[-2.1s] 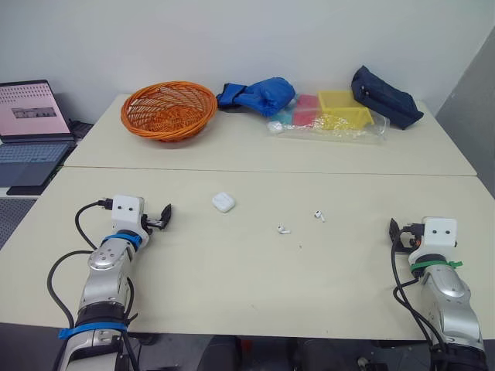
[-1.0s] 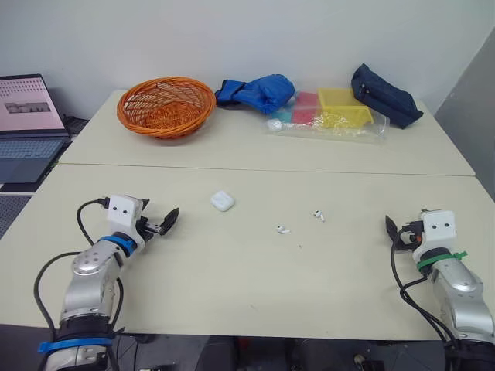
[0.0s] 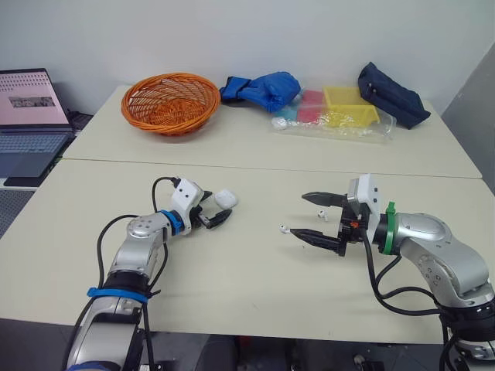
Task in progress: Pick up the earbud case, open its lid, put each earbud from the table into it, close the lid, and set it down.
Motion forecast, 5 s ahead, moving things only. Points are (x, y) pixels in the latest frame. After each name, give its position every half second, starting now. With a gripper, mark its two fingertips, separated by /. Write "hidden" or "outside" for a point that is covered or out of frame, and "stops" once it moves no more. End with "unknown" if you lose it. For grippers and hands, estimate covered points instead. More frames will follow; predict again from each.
white earbud case: (224, 202) (225, 201) (245, 187) (276, 167) (283, 166) (287, 161) (288, 158) (295, 164) (301, 177) (288, 182) (283, 182)
left gripper: (232, 209)/(213, 192) (236, 206)/(218, 190) (253, 196)/(243, 175) (278, 182)/(278, 151) (282, 181)/(287, 149) (286, 177)/(290, 144) (289, 179)/(292, 141) (281, 181)/(284, 138) (268, 184)/(273, 146) (279, 193)/(285, 165) (283, 194)/(287, 169)
right gripper: (289, 230)/(301, 196) (292, 224)/(305, 192) (288, 209)/(301, 184) (276, 189)/(288, 174) (263, 183)/(277, 171) (268, 177)/(281, 168) (271, 171)/(283, 164) (282, 175)/(293, 166) (292, 184)/(304, 172) (284, 187)/(294, 175) (279, 189)/(289, 175)

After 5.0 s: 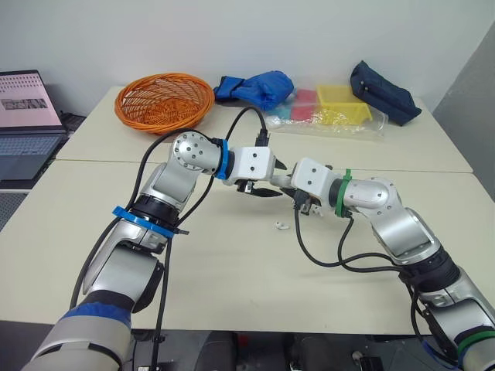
white earbud case: (283, 182) (282, 179) (279, 181) (275, 183) (270, 192) (272, 192) (271, 194) (267, 194) (249, 185) (247, 189) (244, 190)
left gripper: (283, 194)/(287, 169) (282, 185)/(283, 174) (279, 189)/(278, 176) (277, 192)/(273, 179) (274, 202)/(269, 192) (276, 202)/(271, 192) (274, 205)/(269, 195) (271, 206)/(266, 196) (254, 198)/(250, 188) (253, 202)/(248, 191) (249, 202)/(244, 192)
right gripper: (279, 189)/(289, 175) (278, 186)/(288, 174) (277, 195)/(287, 171) (275, 203)/(285, 169) (279, 184)/(296, 155) (271, 187)/(288, 158) (273, 180)/(291, 154) (285, 177)/(303, 155) (304, 207)/(323, 191) (294, 207)/(312, 189) (276, 221)/(290, 199)

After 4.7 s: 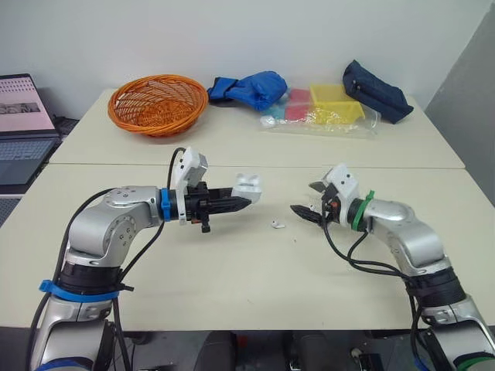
white earbud case: (246, 189) (242, 191) (241, 192) (244, 196) (245, 203) (246, 210) (247, 213) (248, 216) (249, 218) stops
white earbud: (279, 225) (279, 225) (278, 224) (320, 230) (382, 254) (432, 276) (440, 282) (449, 289) hidden hidden (448, 287)
left gripper: (252, 202)/(247, 191) (247, 202)/(242, 192) (246, 203)/(241, 193) (250, 207)/(244, 197) (251, 215)/(246, 205) (252, 222)/(247, 212) (253, 225)/(248, 215) (254, 229)/(248, 218) (254, 231)/(248, 220) stops
right gripper: (290, 206)/(308, 185) (266, 232)/(278, 208) (268, 227)/(271, 220) (312, 234)/(314, 226) (374, 260)/(373, 251) (425, 282)/(422, 271) (434, 292)/(430, 270) (443, 301)/(438, 270) (439, 295)/(438, 272) (436, 291)/(437, 274) (439, 290)/(439, 278)

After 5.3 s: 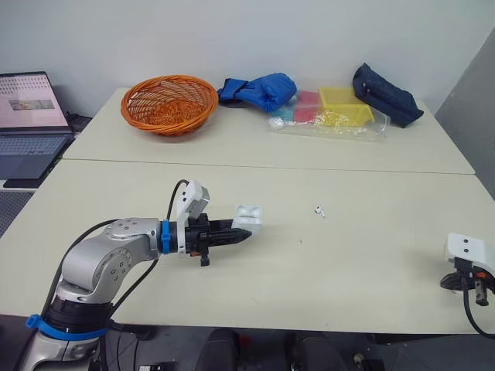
white earbud case: (247, 220) (247, 220) (247, 221) (248, 221) (248, 222) (253, 212) (268, 176) (282, 133) stops
white earbud: hidden (454, 286) (454, 286) (454, 287) (453, 287) (407, 240) (338, 165) (292, 116) (282, 118) (279, 125) (277, 129)
left gripper: (252, 233)/(247, 223) (252, 233)/(247, 223) (253, 233)/(247, 223) (253, 234)/(248, 223) (254, 234)/(248, 223) (259, 224)/(253, 213) (275, 188)/(267, 178) (293, 147)/(282, 139) stops
right gripper: (440, 285)/(440, 281) (439, 289)/(440, 278) (446, 300)/(447, 274) (450, 301)/(451, 277) (449, 294)/(450, 283) (402, 245)/(404, 236) (332, 170)/(337, 162) (284, 118)/(293, 113) (274, 120)/(283, 115) (272, 127)/(281, 121) (271, 131)/(280, 125)

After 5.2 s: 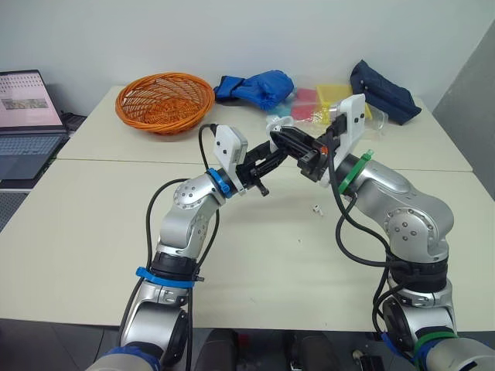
white earbud case: (282, 135) (282, 136) (282, 135) (279, 134) (264, 135) (261, 140) (262, 141) (263, 147) (266, 152) stops
white earbud: (277, 131) (277, 133) (277, 134) hidden (260, 138) (258, 142) (258, 143) (260, 149) (262, 154) stops
white earbud: (318, 211) (318, 211) (318, 211) (318, 211) (318, 211) (319, 211) (334, 220) (392, 257) (431, 273) (447, 280) (449, 281)
left gripper: (291, 148)/(280, 139) (291, 149)/(280, 140) (291, 149)/(281, 140) (288, 147)/(278, 138) (273, 148)/(262, 139) (271, 152)/(260, 143) (272, 153)/(260, 144) (273, 158)/(262, 149) (275, 163)/(264, 155) stops
right gripper: (270, 133)/(279, 127) (267, 136)/(279, 128) (266, 135)/(282, 125) (279, 138)/(297, 126) (320, 174)/(334, 161) (309, 210)/(320, 200) (325, 223)/(330, 216) (385, 263)/(387, 253) (425, 278)/(424, 268) (441, 285)/(440, 275) (442, 287)/(441, 276)

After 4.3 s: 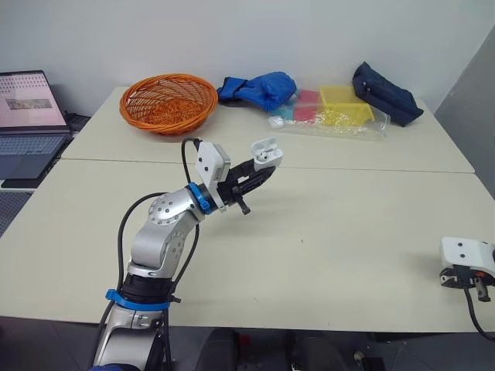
white earbud case: (266, 155) (266, 156) (267, 156) (268, 156) (268, 156) (268, 156) (268, 156) (267, 155) (271, 149) (277, 146) (276, 147)
white earbud: (262, 157) (263, 157) (263, 158) (264, 158) (264, 158) (264, 158) (264, 158) (263, 156) (267, 151) (272, 148) (271, 149)
white earbud: (446, 279) (448, 280) (450, 282) (450, 282) (452, 284) (452, 285) (452, 285) (404, 241) (307, 132) (291, 127) (284, 131)
left gripper: (276, 166)/(265, 158) (276, 167)/(265, 158) (276, 167)/(265, 158) (277, 168)/(266, 159) (277, 168)/(266, 159) (277, 168)/(266, 159) (277, 168)/(266, 159) (277, 166)/(266, 157) (280, 161)/(269, 153) (286, 158)/(275, 149) (285, 158)/(275, 150)
right gripper: (441, 284)/(439, 274) (442, 287)/(440, 275) (443, 289)/(441, 277) (444, 289)/(442, 277) (446, 291)/(444, 278) (448, 292)/(446, 280) (448, 291)/(448, 280) (399, 246)/(401, 236) (299, 134)/(307, 126) (284, 129)/(292, 122) (277, 133)/(285, 126)

